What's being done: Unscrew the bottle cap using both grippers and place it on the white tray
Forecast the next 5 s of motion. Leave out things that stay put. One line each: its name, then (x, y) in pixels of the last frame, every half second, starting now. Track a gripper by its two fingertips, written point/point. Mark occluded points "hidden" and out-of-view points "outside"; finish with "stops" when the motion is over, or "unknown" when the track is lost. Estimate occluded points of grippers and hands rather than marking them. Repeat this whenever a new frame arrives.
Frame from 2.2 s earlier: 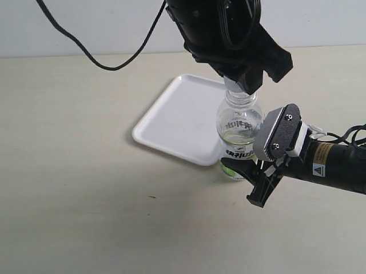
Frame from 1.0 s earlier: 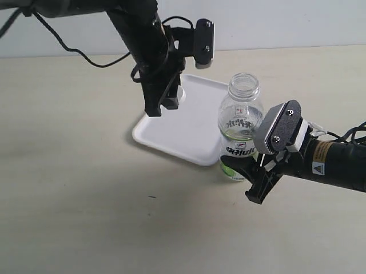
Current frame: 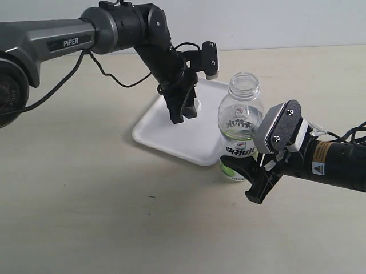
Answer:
white bottle cap: (192, 106) (191, 111) stops
clear plastic bottle with lime label: (240, 129) (240, 129) (240, 129) (241, 129) (241, 128) (246, 125) (253, 122) stops
robot's left gripper: (195, 98)/(195, 116) (195, 104)/(196, 121) (195, 101)/(197, 122) (192, 86)/(196, 108) (178, 82)/(178, 82) (173, 60)/(173, 61) (172, 60)/(172, 60) (172, 60)/(172, 60) (172, 60)/(172, 60) (152, 51)/(153, 51) (138, 55)/(139, 56)
robot's right gripper: (223, 162)/(238, 135) (223, 162)/(238, 135) (223, 162)/(238, 135) (223, 162)/(238, 135) (223, 161)/(239, 135) (227, 165)/(249, 135) (237, 148)/(263, 119) (245, 136)/(276, 108) (258, 127)/(294, 96) (274, 130)/(311, 83) (266, 229)/(276, 138)

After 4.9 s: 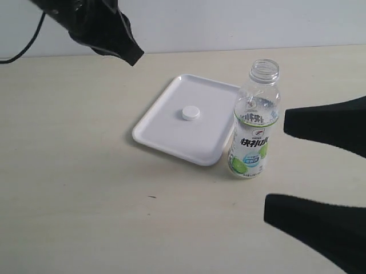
robot's left gripper: (139, 58)/(139, 58) (34, 83)/(34, 84) outside outside outside outside outside outside outside outside outside
robot's right gripper: (265, 209)/(281, 128) (270, 189)/(274, 160) (324, 85)/(324, 85) (345, 76)/(345, 76) outside outside outside stops

